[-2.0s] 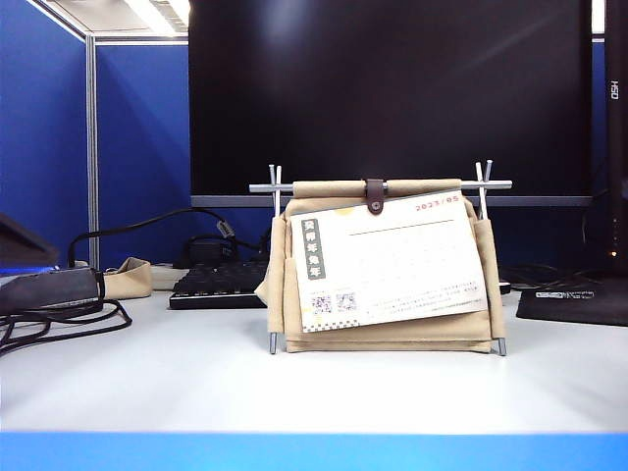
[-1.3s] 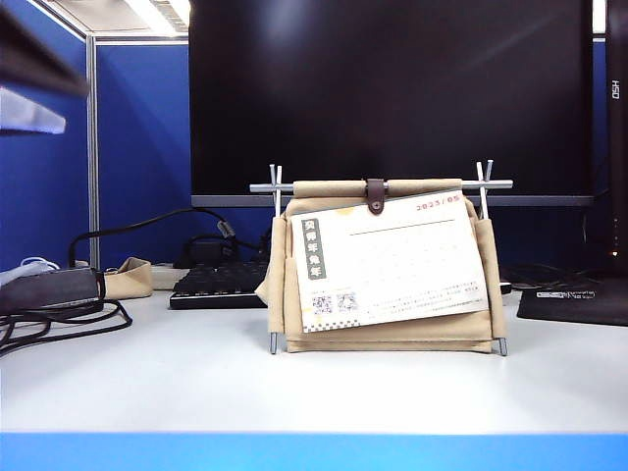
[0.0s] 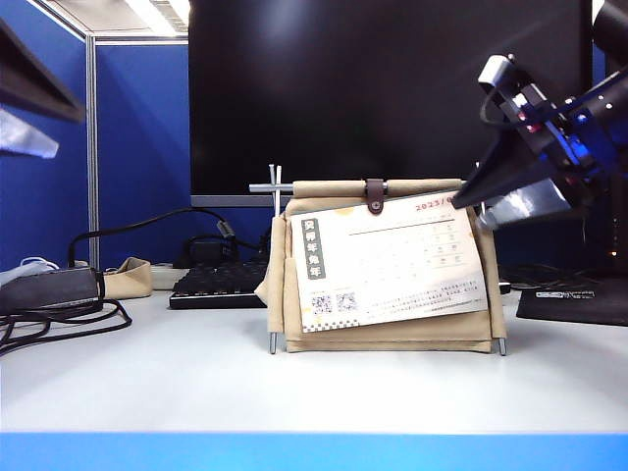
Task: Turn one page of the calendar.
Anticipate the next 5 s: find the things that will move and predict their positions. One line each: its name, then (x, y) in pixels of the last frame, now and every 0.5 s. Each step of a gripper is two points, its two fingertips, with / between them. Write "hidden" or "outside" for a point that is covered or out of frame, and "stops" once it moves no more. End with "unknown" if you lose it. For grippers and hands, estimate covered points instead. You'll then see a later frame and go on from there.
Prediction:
beige tent-shaped calendar stand: (384, 268) (380, 268) (364, 268) (351, 269) (344, 268) (334, 268) (333, 268) (318, 268) (290, 269) (277, 268) (275, 267)
white May 2023 calendar page: (389, 261) (384, 261) (367, 261) (354, 260) (343, 260) (329, 261) (321, 259) (305, 254) (279, 258) (266, 262) (263, 263)
robot's left gripper: (51, 149)/(79, 116) (50, 152)/(78, 119) (50, 153)/(78, 120) (47, 154)/(76, 123) (47, 154)/(76, 123) (45, 155)/(75, 125) (42, 156)/(72, 128) (39, 157)/(70, 131) (39, 157)/(70, 131) (23, 200)/(80, 172) (51, 196)/(117, 166)
robot's right gripper: (453, 203)/(478, 224) (445, 213)/(469, 232) (427, 231)/(450, 253) (420, 223)/(439, 249) (416, 256)/(434, 284) (405, 245)/(421, 276) (388, 225)/(402, 257) (369, 212)/(380, 250) (330, 230)/(345, 269) (328, 249)/(349, 278) (333, 254)/(357, 279)

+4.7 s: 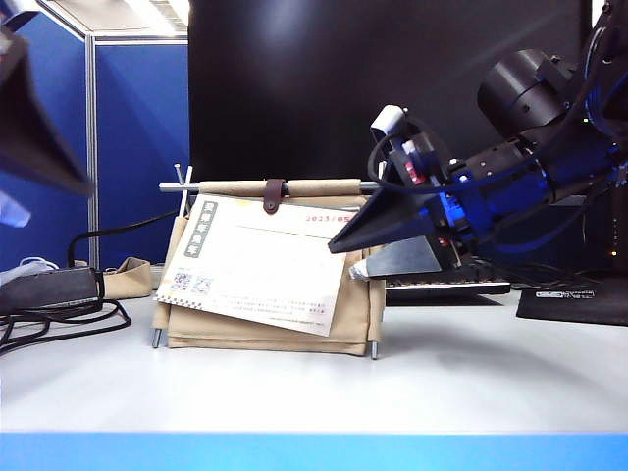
beige tent-shaped calendar stand: (274, 268) (277, 266) (278, 266) (256, 266) (235, 266) (240, 266) (255, 266) (269, 266) stops
white May 2023 calendar page: (262, 264) (264, 262) (264, 262) (243, 261) (223, 260) (228, 260) (242, 260) (256, 262) stops
robot's left gripper: (29, 214)/(94, 188) (52, 196)/(118, 165) (52, 197)/(118, 166) (54, 194)/(119, 163) (55, 185)/(119, 158) (49, 185)/(115, 161) (13, 183)/(100, 173) (86, 196)/(160, 183) (114, 215)/(180, 199) (117, 215)/(182, 202) (129, 260)/(193, 253)
robot's right gripper: (330, 252)/(353, 278) (331, 257)/(354, 282) (323, 252)/(346, 277) (290, 244)/(311, 269) (288, 275)/(301, 290) (270, 234)/(287, 259) (271, 225)/(288, 250) (296, 201)/(313, 227) (314, 194)/(333, 217) (319, 198)/(340, 218) (320, 201)/(341, 221)

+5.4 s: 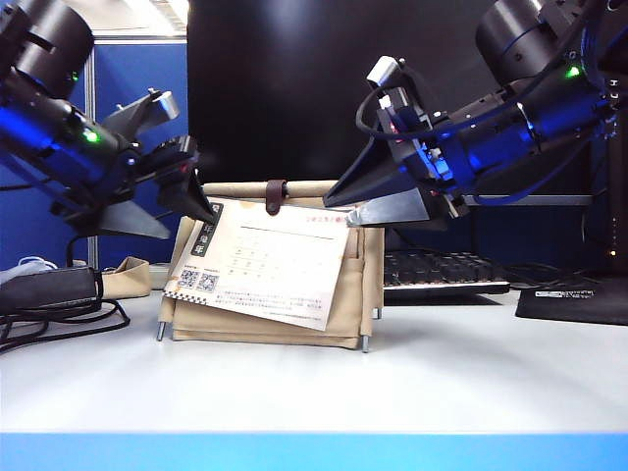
beige tent-shaped calendar stand: (272, 265) (277, 263) (281, 262) (284, 262) stops
white May 2023 calendar page: (260, 262) (268, 257) (276, 257) (279, 257) (280, 257) (278, 255) (272, 250) (269, 248) (270, 244) (278, 224) (277, 186)
robot's left gripper: (172, 234)/(221, 220) (197, 239)/(201, 238) (200, 239)/(204, 237) stops
robot's right gripper: (321, 201)/(342, 221) (321, 201)/(342, 221) (359, 199)/(379, 218) (354, 194)/(375, 212) (346, 222)/(366, 240) (320, 240)/(339, 260) (302, 256)/(321, 279) (291, 256)/(311, 280) (294, 281)/(297, 285) (328, 248)/(329, 249) (319, 164)/(319, 165)

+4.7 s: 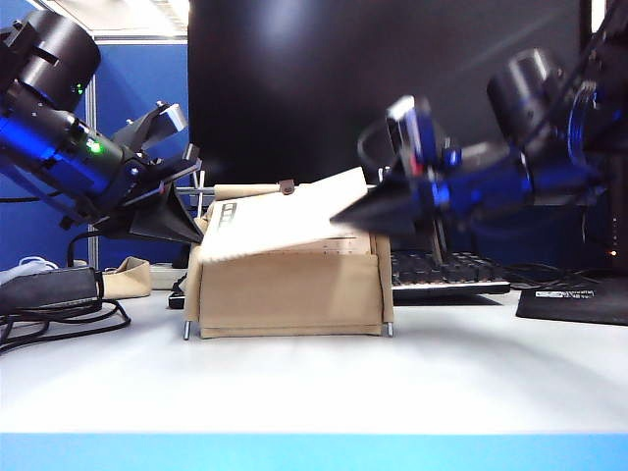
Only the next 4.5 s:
white May 2023 calendar page: (282, 215) (275, 170) (283, 146) (299, 138) (294, 142) hidden hidden hidden hidden hidden
robot's left gripper: (203, 243)/(207, 242) (202, 243)/(206, 241) (203, 242)/(207, 241) (203, 242)/(207, 241) (204, 243)/(208, 242) (204, 245)/(208, 244) (165, 228)/(202, 216) (126, 61)/(129, 60) outside outside
robot's right gripper: (329, 222)/(329, 223) (315, 140)/(316, 142) (313, 98)/(313, 100) (338, 110)/(340, 112) (357, 101)/(373, 122) (364, 90)/(378, 112) outside outside (614, 69)/(615, 70) outside

